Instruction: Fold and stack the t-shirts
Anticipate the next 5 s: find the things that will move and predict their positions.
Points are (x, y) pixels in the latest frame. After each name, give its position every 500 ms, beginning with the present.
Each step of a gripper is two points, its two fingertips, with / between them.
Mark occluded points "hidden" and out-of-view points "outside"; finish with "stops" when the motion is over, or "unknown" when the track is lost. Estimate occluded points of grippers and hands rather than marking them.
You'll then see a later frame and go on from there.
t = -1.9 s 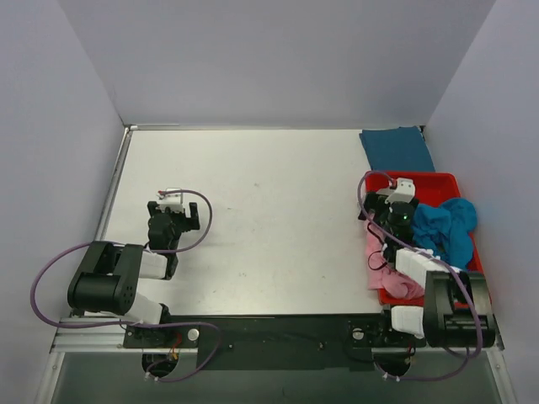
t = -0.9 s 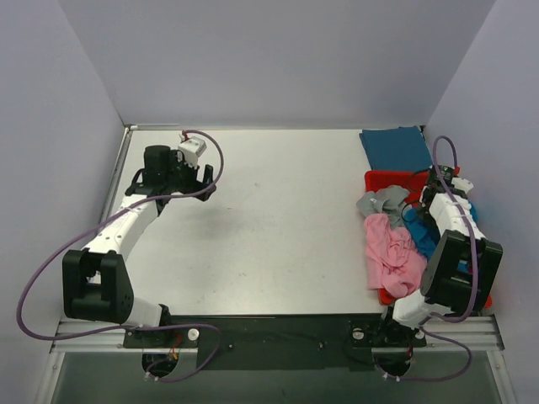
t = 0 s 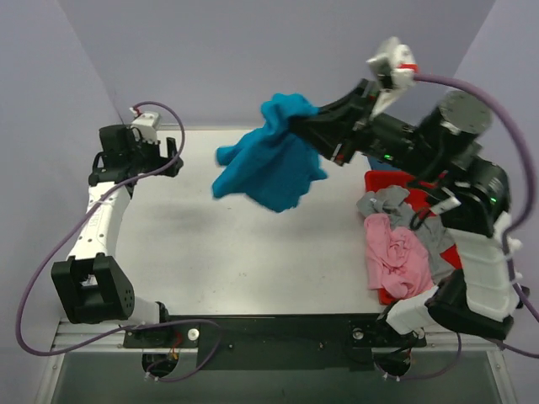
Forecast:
teal t-shirt: (272, 157) (271, 212) (272, 221) (274, 216) (282, 222) (292, 229) (301, 229) (321, 235) (349, 252) (355, 254) (301, 168)
robot's left gripper: (158, 157)/(183, 162) (123, 156)/(152, 161) (189, 214)/(204, 231) (175, 202)/(193, 215) (191, 207)/(206, 223) (249, 221)/(254, 244) (254, 204)/(260, 227) (252, 196)/(259, 220) (283, 221)/(285, 248) (305, 248)/(305, 264) (253, 147)/(253, 147)
robot's right gripper: (288, 120)/(291, 115) (262, 168)/(267, 166) (303, 197)/(329, 191) (263, 247)/(281, 233) (302, 258)/(305, 256) (317, 241)/(340, 236) (307, 274)/(313, 273) (336, 215)/(340, 214) (372, 179)/(376, 178) (386, 175)/(391, 175) (373, 132)/(377, 132)

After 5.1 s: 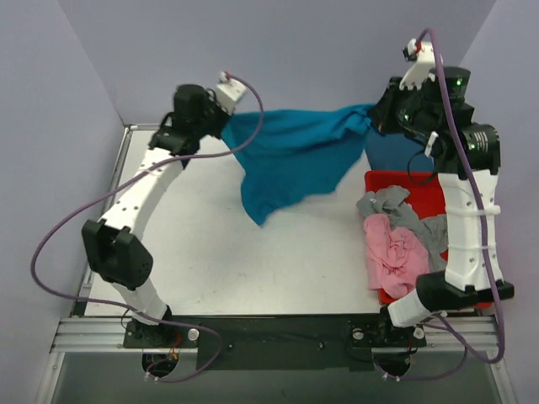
teal t-shirt: (292, 155) (276, 152) (266, 181) (258, 204) (258, 201) (257, 200) (276, 168) (292, 148) (297, 166) (297, 182) (282, 202)
robot's left gripper: (229, 118)/(229, 118) (204, 145)/(205, 146) (185, 224)/(193, 244) (166, 199)/(177, 216) (160, 206)/(169, 224) (159, 219)/(162, 237) (147, 155)/(147, 155) (136, 132)/(136, 132) (141, 143)/(141, 143) (157, 179)/(157, 179) (176, 216)/(176, 216)
robot's right gripper: (369, 112)/(373, 111) (321, 173)/(324, 171) (323, 237)/(326, 236) (343, 221)/(346, 220) (339, 194)/(343, 194) (334, 194)/(337, 194) (370, 122)/(374, 122) (405, 116)/(408, 117) (399, 131)/(403, 132) (382, 108)/(385, 108) (323, 154)/(343, 159)

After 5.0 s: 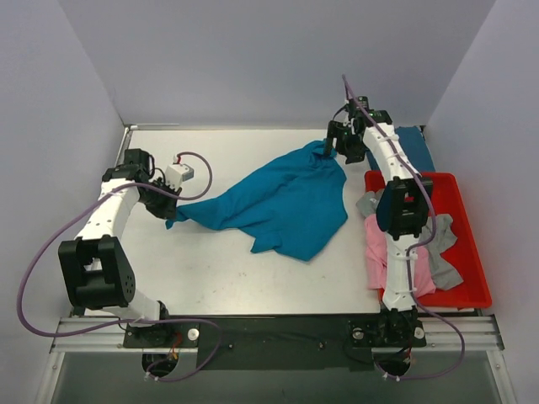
teal t-shirt: (281, 204) (280, 204) (278, 203) (272, 200) (298, 214) (306, 215) (308, 215) (311, 211) (288, 187) (264, 163) (253, 126)
robot's left gripper: (176, 217)/(176, 217) (172, 213)/(172, 213) (171, 213)/(171, 213) (172, 179)/(172, 179) (191, 234)/(194, 245) (214, 236)/(216, 251) (222, 241)/(222, 254) (210, 230)/(210, 230) (146, 92)/(146, 92) (114, 86)/(114, 86) (130, 41)/(130, 41)
robot's right gripper: (324, 157)/(345, 162) (305, 235)/(330, 235) (304, 252)/(307, 253) (335, 172)/(338, 172) (358, 171)/(361, 171) (360, 174)/(364, 175) (360, 179)/(363, 179) (372, 166)/(375, 167) (401, 125)/(405, 125) (383, 107)/(387, 106) (360, 50)/(361, 52)

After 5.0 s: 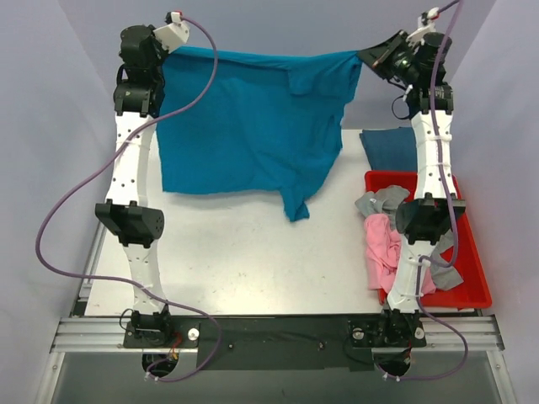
teal t-shirt: (253, 125) (282, 94) (259, 205) (258, 211) (258, 213) (258, 211) (258, 205) (258, 203) stops
robot's left gripper: (129, 42)/(129, 42) (134, 86)/(134, 86) (151, 237)/(151, 237) (151, 241)/(151, 241) (154, 242)/(154, 242) (150, 237)/(150, 237) (156, 218)/(156, 218) (154, 216)/(154, 216) (154, 209)/(154, 209) (140, 183)/(153, 191) (159, 212)/(168, 225)
robot's right gripper: (359, 51)/(360, 53) (372, 89)/(375, 91) (330, 238)/(333, 238) (330, 238)/(348, 239) (324, 277)/(335, 277) (330, 270)/(333, 271) (320, 198)/(323, 198) (326, 180)/(329, 180) (324, 180)/(326, 180) (317, 172)/(332, 173) (331, 221)/(350, 221)

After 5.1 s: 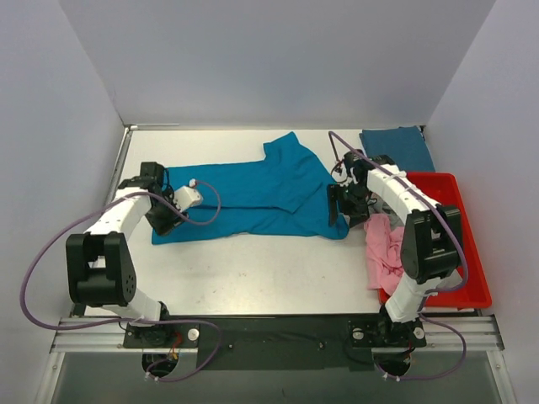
teal t-shirt: (258, 199) (255, 199) (256, 218) (257, 240) stops
robot's left gripper: (160, 220)/(168, 234) (163, 235)/(163, 235) (150, 245)/(150, 245) (152, 237)/(156, 251) (271, 234)/(271, 242) (299, 256)/(296, 265) (294, 252)/(293, 256) (298, 248)/(297, 252) (297, 255)/(297, 256) (289, 236)/(289, 236) (276, 228)/(276, 228)
robot's right gripper: (331, 225)/(349, 226) (335, 235)/(338, 236) (342, 258)/(345, 259) (338, 272)/(357, 275) (325, 265)/(328, 266) (327, 274)/(330, 276) stops

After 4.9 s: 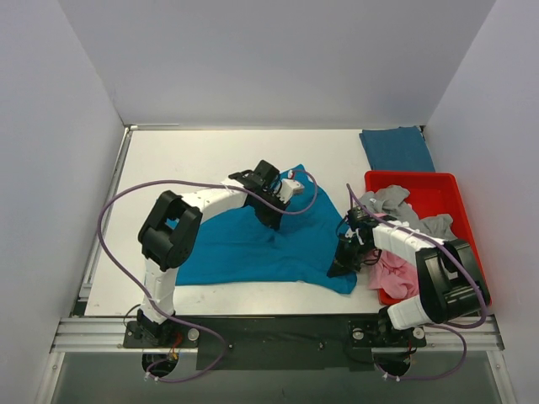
teal t-shirt: (257, 238) (257, 238) (257, 238) (257, 238) (257, 238) (253, 244) (248, 250) (242, 251) (245, 250) stops
robot's left gripper: (278, 228)/(278, 228) (267, 218)/(274, 228) (179, 188)/(190, 197) (152, 197)/(162, 205) (161, 206)/(161, 206) (153, 202)/(153, 202) (150, 230)/(150, 230) (148, 188)/(148, 188) (150, 218)/(150, 218) (144, 213)/(148, 222) (160, 212)/(161, 218)
robot's right gripper: (327, 275)/(330, 276) (315, 245)/(330, 249) (306, 166)/(325, 170) (300, 175)/(312, 178) (295, 176)/(297, 177) (312, 199)/(314, 200) (327, 270)/(330, 271) (330, 225)/(332, 227) (323, 265)/(326, 266) (321, 269)/(324, 269) (321, 269)/(324, 270)

